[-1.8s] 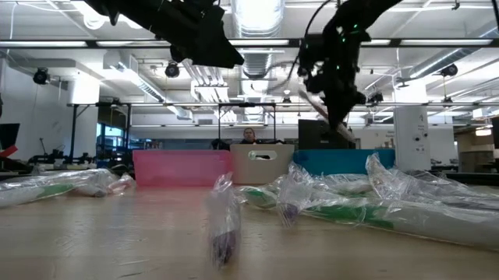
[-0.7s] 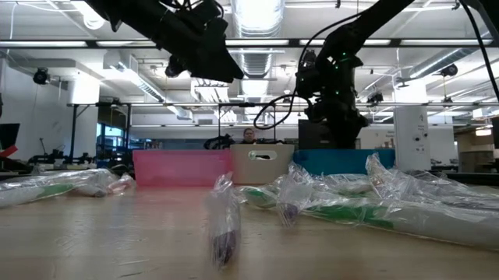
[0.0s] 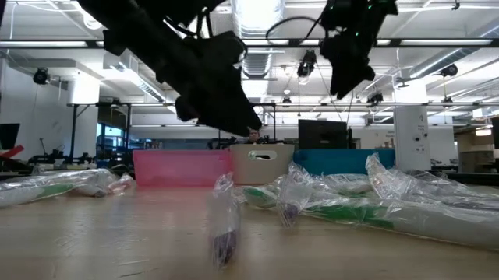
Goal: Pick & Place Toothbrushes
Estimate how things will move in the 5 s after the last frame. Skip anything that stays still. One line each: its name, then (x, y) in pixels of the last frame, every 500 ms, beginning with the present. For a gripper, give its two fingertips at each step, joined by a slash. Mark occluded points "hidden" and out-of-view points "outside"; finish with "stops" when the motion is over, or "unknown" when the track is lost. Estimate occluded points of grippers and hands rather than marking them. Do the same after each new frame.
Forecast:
wrapped green toothbrush: (271, 193) (271, 193) (270, 193) (263, 164) (267, 117) (279, 77) (261, 116) (261, 143) (262, 155) stops
robot's left gripper: (248, 133)/(260, 125) (260, 172)/(277, 171) (253, 193)/(268, 194) (253, 181)/(255, 182) (252, 94)/(254, 94) (271, 81)/(272, 80) (258, 125)/(259, 124) (256, 146)/(257, 145) (254, 150)/(264, 144) (269, 134)/(280, 124) (269, 130)/(280, 122)
robot's right gripper: (332, 95)/(338, 99) (338, 80)/(343, 84) (338, 87)/(341, 90) (341, 91)/(342, 93) (335, 100)/(337, 101) (338, 116)/(339, 117) (339, 97)/(340, 98) (339, 94)/(340, 94) (339, 93)/(340, 95) (339, 93)/(341, 95) (350, 98)/(351, 101)

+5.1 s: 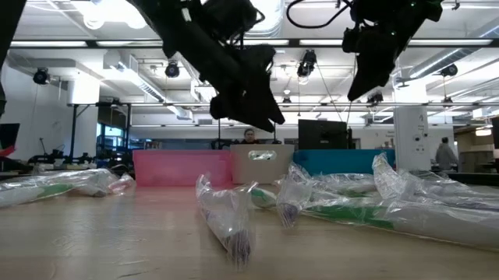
wrapped pink toothbrush: (407, 184) (407, 184) (407, 184) (407, 184) (406, 184) (405, 185) (397, 146) (358, 87) (342, 81) (331, 105) hidden
robot's left gripper: (272, 128)/(282, 120) (208, 116)/(216, 118) (155, 111)/(163, 117) (148, 126)/(155, 124) (135, 129)/(142, 122) (137, 127)/(144, 120) (138, 126)/(144, 119) (143, 120)/(151, 113) (147, 117)/(155, 110) (152, 113)/(161, 105) (154, 114)/(163, 107)
robot's right gripper: (350, 98)/(350, 100) (350, 92)/(350, 93) (368, 63)/(366, 64) (387, 81)/(376, 82) (395, 154)/(364, 149) (406, 198)/(377, 190) (406, 155)/(402, 155) (349, 82)/(348, 82) (336, 82)/(335, 81) (331, 106)/(331, 106) (330, 146)/(330, 146)

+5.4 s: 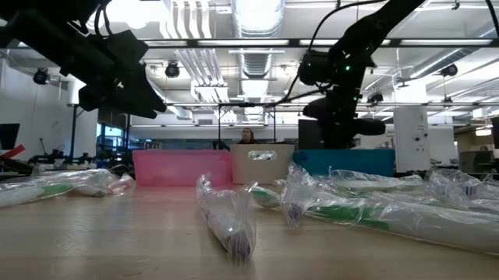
wrapped purple-bristled toothbrush: (226, 219) (226, 219) (226, 219) (226, 219) (226, 219) (218, 214) (186, 157) (197, 120) (199, 125) (199, 144) hidden
robot's left gripper: (155, 115)/(164, 109) (156, 118)/(164, 111) (161, 129)/(162, 121) (212, 109)/(182, 126) (224, 175)/(177, 196) (199, 205)/(171, 210) (169, 150)/(168, 151) (189, 107)/(189, 107) (194, 120)/(193, 120) (196, 139)/(195, 139) (199, 151)/(193, 153)
robot's right gripper: (334, 156)/(328, 153) (338, 118)/(330, 115) (339, 82)/(336, 82) (339, 83)/(337, 83) (340, 83)/(336, 83) (341, 86)/(339, 85) (343, 89)/(342, 89) (346, 101)/(344, 100) (340, 98)/(340, 98) (332, 95)/(332, 95) (329, 96)/(329, 95)

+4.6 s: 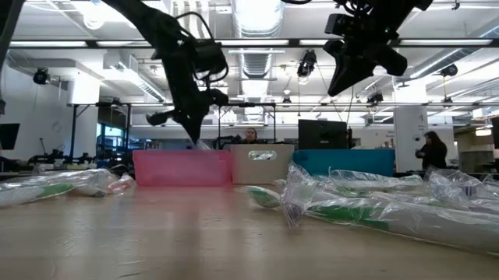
wrapped green toothbrush: (377, 183) (377, 183) (377, 183) (377, 183) (377, 183) (380, 183) (385, 183) (379, 178) (335, 148) (291, 119) (267, 116)
robot's left gripper: (195, 142)/(194, 142) (200, 150)/(192, 153) (210, 128)/(205, 131) (211, 113)/(213, 112) (240, 98)/(241, 96) (238, 103)/(239, 101) (236, 106)/(238, 104) (236, 104)/(238, 102) (239, 84)/(241, 81) (221, 64)/(222, 61) (205, 62)/(205, 59)
robot's right gripper: (331, 95)/(331, 95) (329, 96)/(329, 95) (334, 97)/(334, 97) (361, 91)/(360, 91) (392, 110)/(387, 110) (401, 178)/(377, 172) (407, 193)/(389, 189) (415, 176)/(414, 176) (346, 123)/(346, 123) (299, 112)/(299, 112) (269, 111)/(269, 111)

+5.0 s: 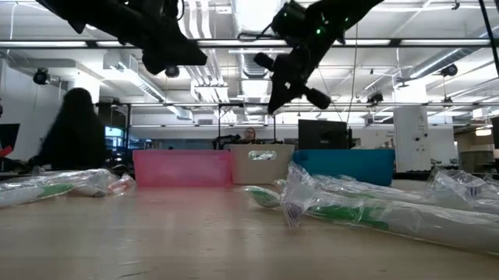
wrapped green toothbrush: (267, 116) (261, 144) hidden hidden hidden hidden hidden hidden hidden hidden hidden
robot's left gripper: (205, 62)/(205, 59) (206, 60)/(207, 57) (206, 59)/(207, 56) (206, 61)/(207, 58) (203, 69)/(204, 67) (204, 68)/(204, 66) (203, 70)/(203, 68) (204, 68)/(204, 66) (187, 84)/(187, 84) stops
robot's right gripper: (269, 111)/(269, 111) (263, 139)/(262, 139) (261, 147)/(257, 144) (277, 114)/(271, 110) (278, 74)/(278, 74) (328, 74)/(328, 74) (443, 85)/(442, 85) outside outside outside outside

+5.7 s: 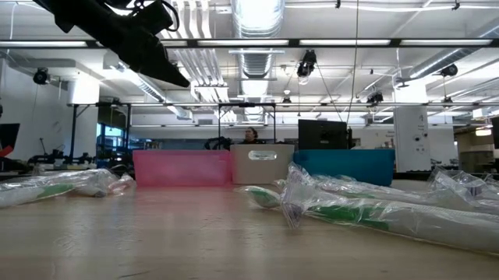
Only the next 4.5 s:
wrapped toothbrush: hidden hidden hidden hidden (443, 121) (358, 74) (276, 38) (255, 34) stops
robot's left gripper: (187, 85)/(187, 85) (187, 85)/(187, 85) (187, 85)/(187, 85) (187, 85)/(187, 85) (188, 84)/(188, 83) (205, 51)/(200, 44) (238, 46)/(233, 38) (260, 39)/(256, 32) (260, 34)/(258, 32) (252, 41)/(252, 39)
robot's right gripper: outside outside outside outside outside (331, 52)/(331, 52) (266, 15)/(266, 15) (251, 15)/(251, 16) (247, 10)/(248, 10) (268, 9)/(269, 15)

